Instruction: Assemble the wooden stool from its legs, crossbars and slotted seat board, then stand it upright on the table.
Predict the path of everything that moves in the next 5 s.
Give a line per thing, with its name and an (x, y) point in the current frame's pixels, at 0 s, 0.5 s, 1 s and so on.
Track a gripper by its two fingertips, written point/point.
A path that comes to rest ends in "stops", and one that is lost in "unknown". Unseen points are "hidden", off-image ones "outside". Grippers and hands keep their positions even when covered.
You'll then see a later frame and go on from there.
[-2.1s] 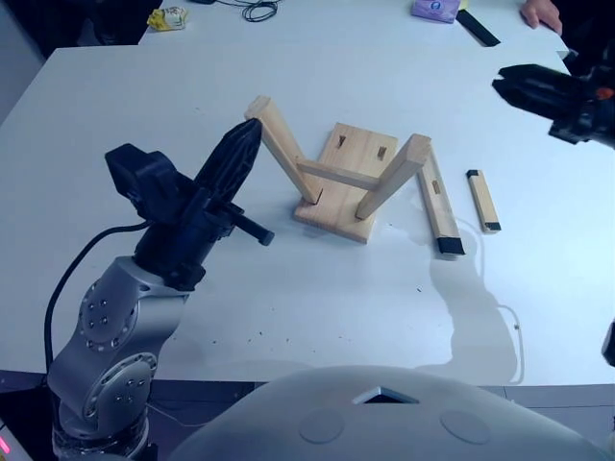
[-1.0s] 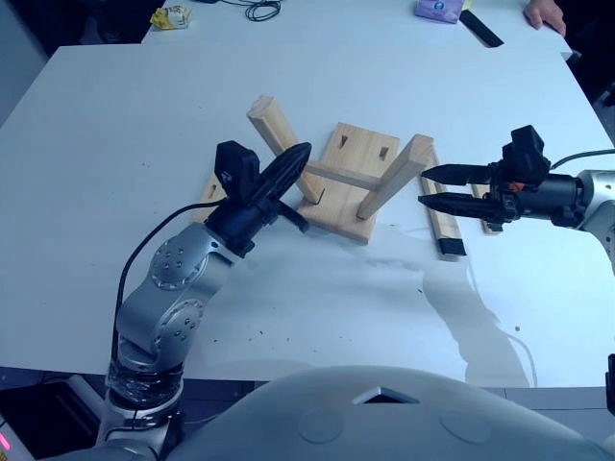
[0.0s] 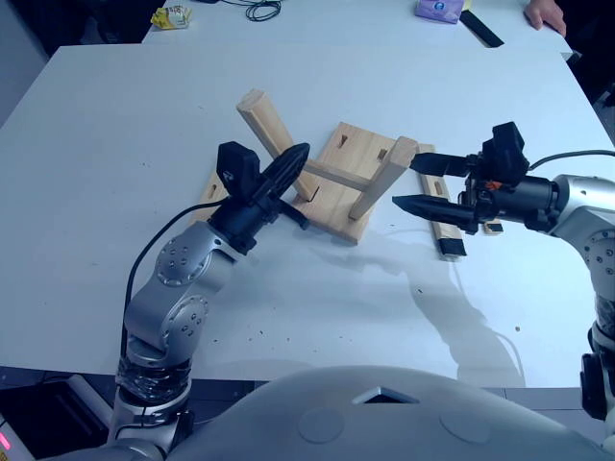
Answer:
partly assembled wooden stool: (334, 172) (332, 173) (332, 173) (332, 173) (366, 146) (367, 170) (367, 194) (367, 204) (367, 204) (367, 204) (328, 212)
left gripper: (304, 143)/(308, 146) (322, 110)/(328, 113) (314, 147)/(318, 150) (341, 121)/(346, 124) (227, 64)/(234, 67) (233, 98)/(238, 101) (239, 132)/(243, 135) (235, 163)/(239, 166) (246, 199)/(250, 202) (276, 209)/(280, 212) (289, 177)/(292, 180)
right gripper: (406, 162)/(392, 199) (376, 156)/(363, 191) (372, 151)/(360, 186) (382, 146)/(371, 181) (445, 98)/(425, 127) (434, 116)/(418, 142) (422, 135)/(411, 156) (434, 156)/(425, 175) (436, 180)/(430, 191) (408, 207)/(407, 210) (371, 228)/(370, 231)

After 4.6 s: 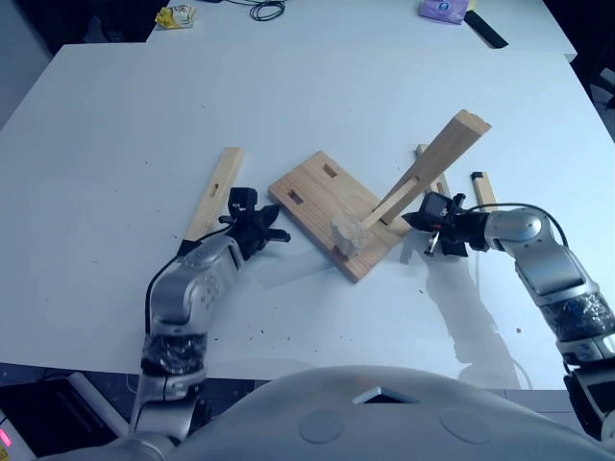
partly assembled wooden stool: (367, 204) (318, 214) (292, 218) (298, 214) (298, 214) (298, 214) (299, 181) (303, 183) (314, 187) (324, 189) (322, 189)
left gripper: (277, 205)/(280, 207) (292, 170)/(295, 173) (302, 149)/(304, 152) outside (249, 253)/(251, 257) (286, 277)/(288, 280) (289, 233)/(291, 237) (263, 211)/(265, 215) (258, 187)/(260, 191) (257, 179)/(260, 183) (270, 223)/(273, 227)
right gripper: (403, 215)/(402, 218) (364, 231)/(363, 234) (352, 207)/(352, 210) (373, 164)/(372, 167) (367, 161)/(366, 165) (344, 144)/(343, 147) (362, 164)/(361, 168) (365, 185)/(364, 189) (373, 174)/(372, 177) (386, 172)/(385, 175) (415, 203)/(415, 207)

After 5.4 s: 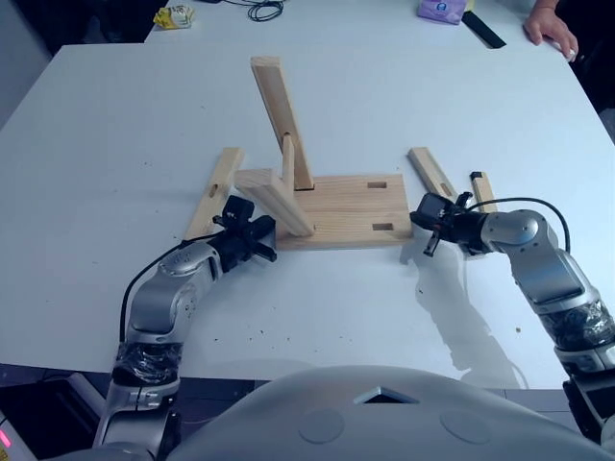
partly assembled wooden stool: (314, 187) (308, 190) (308, 183) (306, 170) (304, 167) (303, 169) (302, 171) (302, 173) (309, 174) (321, 174) (329, 174)
left gripper: (273, 218)/(275, 222) (266, 220)/(269, 224) (265, 199)/(268, 202) (265, 176)/(268, 179) (275, 184)/(278, 188) (291, 206)/(293, 209) (289, 223)/(292, 226) (243, 222)/(246, 226) (278, 220)/(281, 224) (283, 203)/(285, 207) (288, 199)/(290, 202)
right gripper: (409, 214)/(409, 218) (405, 221)/(405, 225) (397, 240)/(397, 244) (381, 248)/(381, 251) (376, 235)/(376, 238) (379, 217)/(379, 221) (383, 203)/(383, 206) (384, 201)/(383, 204) (369, 209)/(369, 212) (365, 231)/(365, 235) (366, 230)/(366, 234)

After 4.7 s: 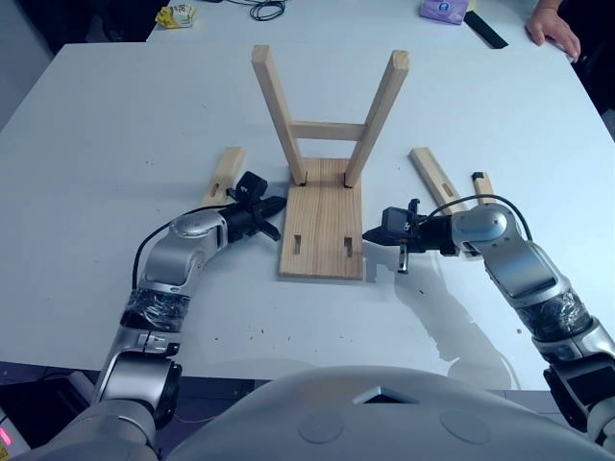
left gripper: (284, 197)/(286, 201) (291, 200)/(293, 204) (277, 201)/(279, 204) (192, 186)/(200, 184) (191, 171)/(215, 168) (191, 173)/(218, 170) (183, 182)/(209, 177) (174, 191)/(200, 184) (167, 195)/(197, 183) (162, 182)/(194, 169) (157, 165)/(190, 154)
right gripper: (362, 234)/(362, 238) (369, 228)/(369, 231) (376, 209)/(376, 212) (459, 142)/(457, 145) (476, 119)/(468, 122) (475, 147)/(463, 152) (477, 165)/(465, 170) (479, 177)/(469, 182) (483, 191)/(471, 195) (484, 195)/(471, 199) (483, 197)/(471, 200)

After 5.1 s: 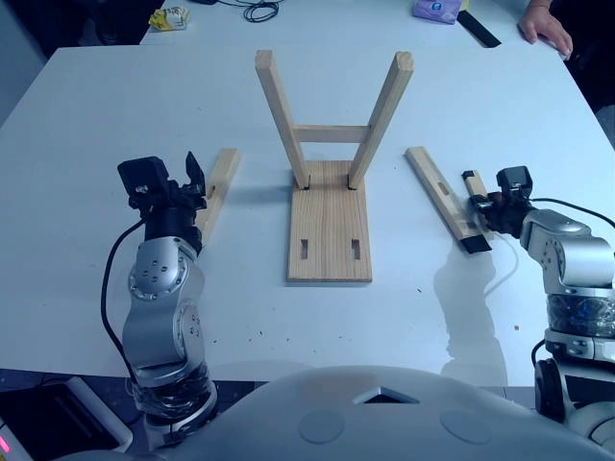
short wooden crossbar with black ends: (481, 201) (482, 153) (484, 18) (400, 30) (378, 63) (368, 86) (358, 116) (347, 151) (336, 185) (338, 188) (338, 191)
left gripper: (156, 161)/(189, 151) (116, 114)/(149, 101) (172, 41)/(188, 31) (298, 30)/(315, 23) (333, 46)/(350, 41) (340, 68)/(353, 71) (345, 93)/(357, 103) (349, 121)/(360, 137) (353, 149)/(363, 170) (359, 154)/(365, 166) (358, 157)/(364, 170)
right gripper: (483, 197)/(471, 200) (487, 149)/(473, 153) (486, 0)/(476, 2) (395, 7)/(386, 9) (381, 40)/(367, 51) (378, 71)/(364, 87) (368, 103)/(357, 123) (353, 136)/(346, 161) (338, 168)/(335, 198) (340, 169)/(338, 200) (340, 172)/(338, 203)

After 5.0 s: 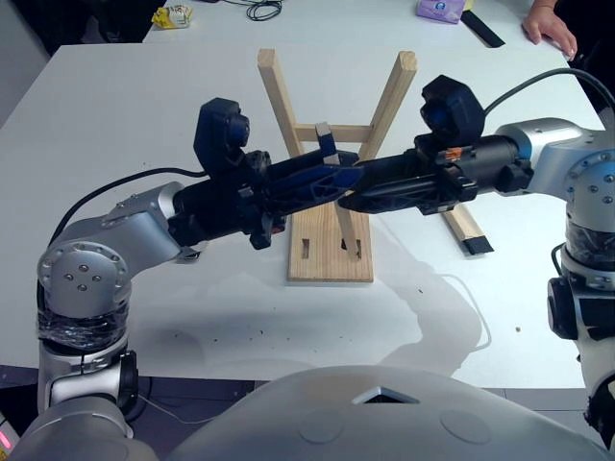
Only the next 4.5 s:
short wooden crossbar with black ends: (338, 191) (336, 196) (335, 199) (329, 198) (251, 181) (247, 205) (195, 187) (164, 166) (193, 171) (207, 204)
left gripper: (358, 157)/(364, 170) (346, 161)/(351, 176) (338, 167)/(343, 183) (331, 167)/(335, 181) (253, 160)/(261, 174) (248, 185)/(258, 199) (193, 169)/(206, 181) (160, 148)/(175, 159) (189, 153)/(203, 163) (201, 191)/(214, 200)
right gripper: (340, 172)/(338, 203) (336, 177)/(336, 204) (333, 181)/(334, 206) (333, 168)/(341, 195) (364, 137)/(364, 171) (383, 110)/(374, 139) (383, 118)/(373, 145) (380, 124)/(370, 151) (372, 125)/(363, 152) (376, 130)/(364, 156)

